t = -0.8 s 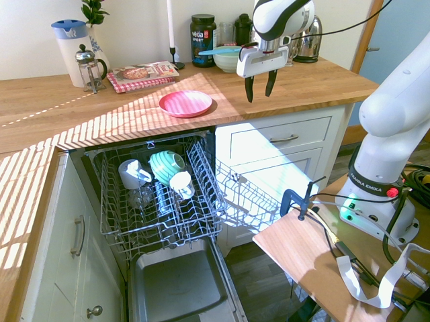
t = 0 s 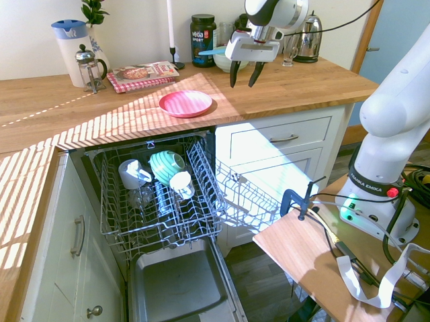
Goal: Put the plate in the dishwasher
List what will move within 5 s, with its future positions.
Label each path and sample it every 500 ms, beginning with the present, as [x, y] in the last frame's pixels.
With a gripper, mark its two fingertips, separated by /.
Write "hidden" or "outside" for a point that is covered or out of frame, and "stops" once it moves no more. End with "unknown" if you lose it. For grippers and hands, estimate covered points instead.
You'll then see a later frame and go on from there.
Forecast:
pink plate: [185, 104] [185, 104] [185, 104] [184, 105] [180, 106] [178, 107] [163, 101] [142, 111] [135, 147] [137, 184] [142, 197]
robot gripper: [232, 87]/[250, 87] [209, 91]/[225, 92] [192, 97]/[208, 97] [193, 101]/[205, 98] [196, 103]/[202, 100] [195, 103]/[198, 101] [177, 89]/[180, 87] [151, 89]/[153, 87] [132, 124]/[134, 122] [124, 175]/[126, 172] [129, 182]/[131, 179]

